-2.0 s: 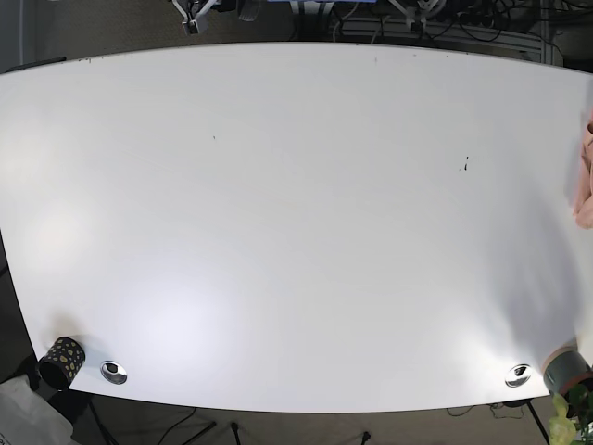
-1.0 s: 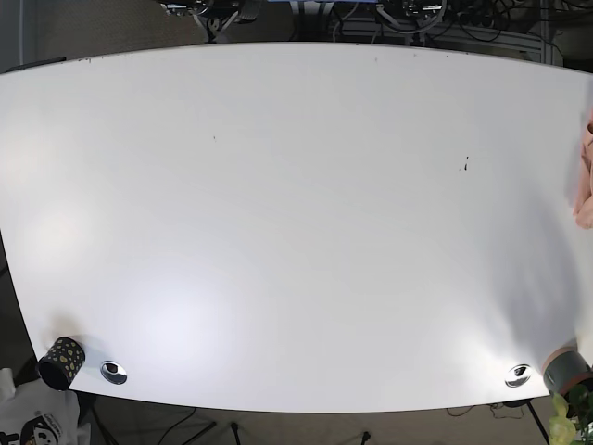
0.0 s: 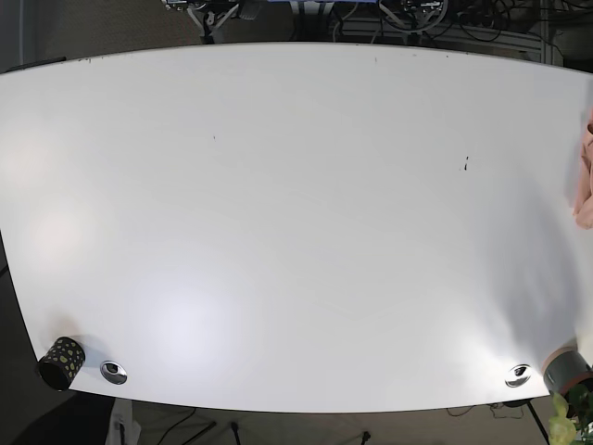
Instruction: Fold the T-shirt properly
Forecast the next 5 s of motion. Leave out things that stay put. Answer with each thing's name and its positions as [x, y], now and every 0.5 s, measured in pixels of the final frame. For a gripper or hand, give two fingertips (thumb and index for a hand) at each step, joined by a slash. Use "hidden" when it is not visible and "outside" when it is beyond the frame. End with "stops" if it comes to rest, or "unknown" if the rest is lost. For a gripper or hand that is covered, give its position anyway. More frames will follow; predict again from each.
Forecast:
white printed T-shirt: [120, 434] [271, 434] [347, 356] [317, 250] [310, 243] stops
human hand: outside outside outside [183, 416]/[206, 426] outside outside outside [35, 417]/[44, 424] [9, 405]/[16, 413] outside outside
robot's left gripper: [414, 6]/[386, 5] [413, 4]/[386, 3] [414, 4]/[386, 3] [414, 3]/[386, 2] [430, 3]/[402, 0] outside [464, 26]/[427, 15] [501, 115]/[461, 109] [507, 154]/[461, 149] [507, 161]/[461, 157] [508, 165]/[463, 162]
robot's right gripper: [240, 18]/[237, 18] [240, 13]/[237, 13] [240, 11]/[237, 11] [238, 2]/[235, 2] outside outside outside [163, 47]/[159, 47] [180, 118]/[157, 126] [183, 187]/[157, 199] [229, 182]/[207, 199]

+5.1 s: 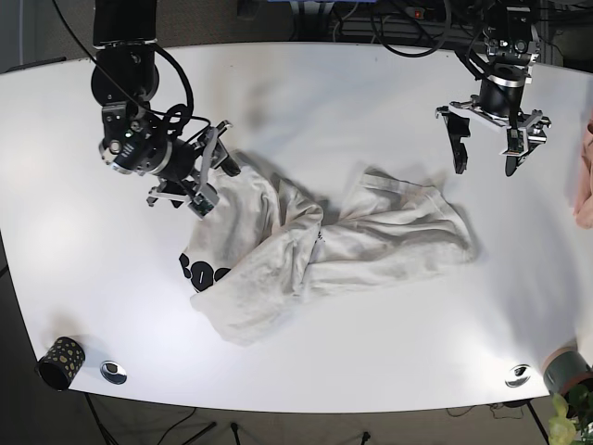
white printed T-shirt: [310, 243] [310, 243] [310, 245] [310, 245] [310, 244] [310, 244] [310, 244] [311, 244] [322, 272] [341, 330] [352, 365]
robot's left gripper: [508, 166]/[463, 162] [508, 165]/[463, 161] [508, 165]/[463, 162] [507, 172]/[462, 168] [507, 221]/[462, 223] [499, 255]/[460, 262] [485, 267]/[450, 274] [454, 268]/[450, 269] [486, 297]/[485, 297] [534, 364]/[533, 364] [587, 420]/[585, 420]
robot's right gripper: [232, 174]/[211, 192] [252, 162]/[233, 180] [258, 170]/[240, 185] [246, 170]/[244, 172] [212, 195]/[209, 198] [211, 198]/[208, 200] [211, 198]/[208, 200] [210, 198]/[207, 201] [171, 261]/[168, 263] [127, 367]/[123, 369] [71, 440]/[67, 441]

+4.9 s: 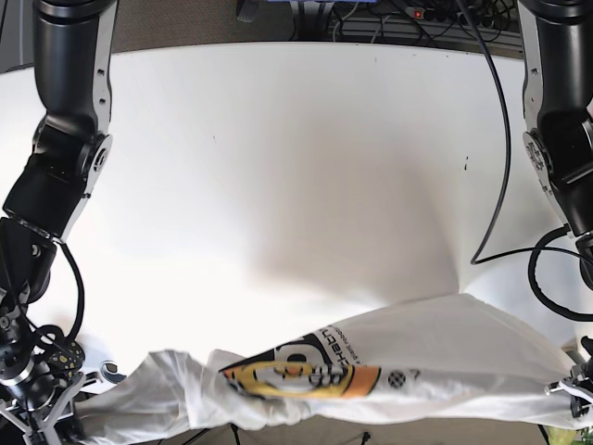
white printed T-shirt: [357, 375] [335, 324] [338, 250] [338, 213] [343, 174] [341, 174] [341, 174] [341, 174] [341, 174] [333, 185] [326, 195]
robot's left gripper: [577, 417]/[576, 417] [569, 361]/[568, 362] [560, 251]/[559, 251] [562, 184]/[561, 184] [568, 143]/[567, 143] [568, 141]/[567, 141] [562, 138]/[561, 138] [562, 138]/[561, 138] [561, 139]/[560, 139] [564, 145]/[563, 145] [557, 176]/[555, 176]
robot's right gripper: [80, 436]/[76, 437] [83, 353]/[80, 353] [102, 235]/[99, 236] [106, 158]/[103, 158] [111, 124]/[107, 124] [127, 174]/[93, 179] [180, 219]/[143, 229] [206, 224]/[171, 230] [231, 228]/[197, 233] [218, 229]/[216, 229] [167, 226]/[164, 227]

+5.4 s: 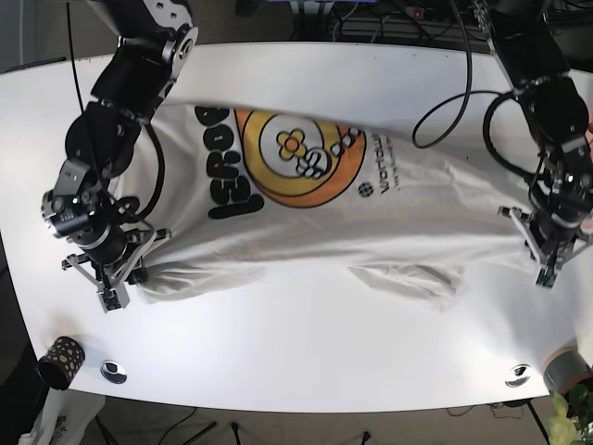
white printed T-shirt: [320, 204] [316, 318] [324, 413] [320, 341] [332, 267] [333, 234] [334, 210] stops
robot's left gripper: [542, 268]/[541, 267] [532, 378]/[531, 378] outside [562, 412]/[561, 412] [534, 291]/[533, 291] [557, 210]/[556, 210] [554, 169]/[553, 168] [548, 162]/[547, 162] [547, 162]/[546, 162] [547, 162]/[546, 162] [548, 167]/[547, 167]
robot's right gripper: [139, 281]/[136, 282] [105, 376]/[103, 376] outside [103, 359]/[100, 360] [146, 248]/[143, 249] [145, 179]/[142, 180] [176, 113]/[160, 117] [188, 131]/[158, 141] [201, 144]/[173, 158] [215, 147]/[188, 159] [192, 135]/[190, 137]

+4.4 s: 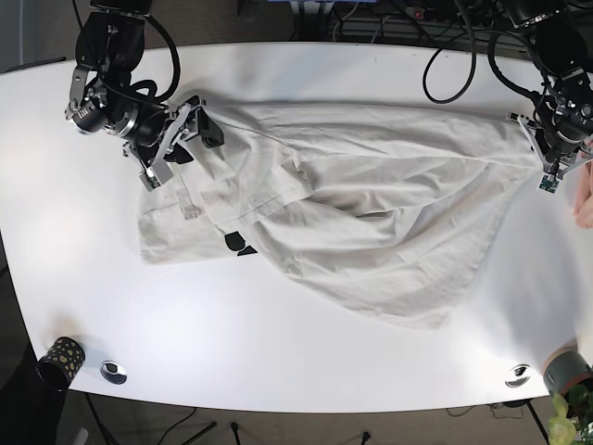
white printed T-shirt: [334, 206] [334, 206] [334, 206] [336, 220] [334, 270] [334, 344] [347, 403] [338, 362] [334, 305] [330, 248] [329, 201]
robot's left gripper: [547, 162]/[546, 162] [547, 164]/[546, 163] [547, 170]/[546, 169] [529, 252]/[527, 251] [533, 351]/[531, 351] [546, 434]/[545, 434] outside [576, 409]/[574, 409] [541, 272]/[540, 271] [538, 167]/[537, 167] [527, 100]/[526, 100]
robot's right gripper: [216, 145]/[190, 158] [196, 139]/[186, 144] [195, 135]/[194, 136] [169, 219]/[168, 219] [134, 316]/[134, 317] [121, 425]/[120, 425] outside [119, 371]/[119, 371] [126, 256]/[126, 257] [131, 173]/[130, 173] [135, 104]/[134, 105]

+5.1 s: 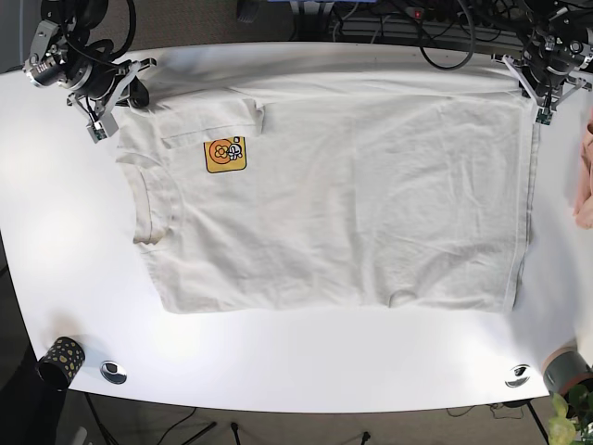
robot's left gripper: [531, 99]/[530, 98] [549, 110]/[509, 98] [551, 151]/[508, 140] [581, 174]/[538, 169] [586, 188]/[542, 185] outside/[550, 179] outside/[559, 205] [564, 244]/[526, 244] [543, 239]/[509, 241] [522, 249]/[496, 251] [503, 249]/[502, 249]
robot's right gripper: [139, 102]/[138, 103] [146, 103]/[114, 112] [127, 165]/[93, 171] [132, 229]/[99, 231] [153, 275]/[123, 272] [163, 260]/[136, 256] [178, 262]/[160, 259] [171, 258]/[167, 257] [170, 258]/[166, 257] [169, 259]/[166, 259] [164, 262]/[161, 262]

